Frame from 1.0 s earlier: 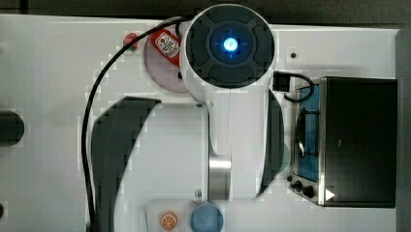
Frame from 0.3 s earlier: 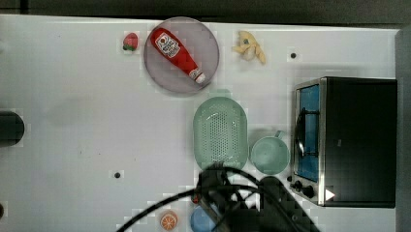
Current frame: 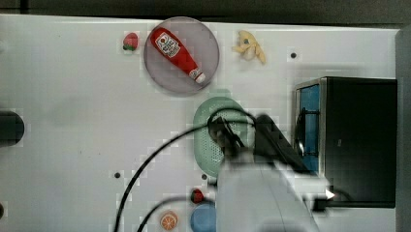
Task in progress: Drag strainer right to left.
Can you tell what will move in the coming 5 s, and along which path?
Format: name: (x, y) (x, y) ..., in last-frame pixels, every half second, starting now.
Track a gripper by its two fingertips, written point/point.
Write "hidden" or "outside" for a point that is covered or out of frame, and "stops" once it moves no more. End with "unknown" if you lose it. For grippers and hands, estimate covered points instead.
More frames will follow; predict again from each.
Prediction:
green oval strainer: (220, 135) (220, 135) (220, 135) (219, 136) (214, 138) (196, 139) (178, 134) (161, 138) (145, 140) (125, 133) (107, 137)
gripper: (251, 165)/(224, 129) (224, 174)/(213, 146) (214, 145)/(209, 118) (212, 163)/(210, 137) (194, 154)/(193, 129) (177, 155)/(175, 130) (159, 147)/(158, 121) (143, 154)/(140, 129) (124, 153)/(122, 127) (101, 144)/(101, 118) (93, 152)/(93, 127)

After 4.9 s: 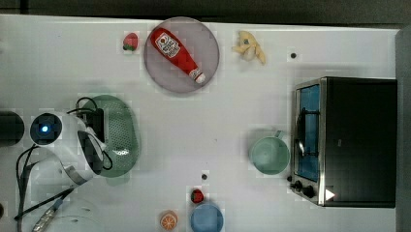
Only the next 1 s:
green oval strainer: (111, 136) (96, 141) (92, 141)
gripper: (95, 149)/(94, 123) (78, 154)/(78, 128) (78, 153)/(78, 127)

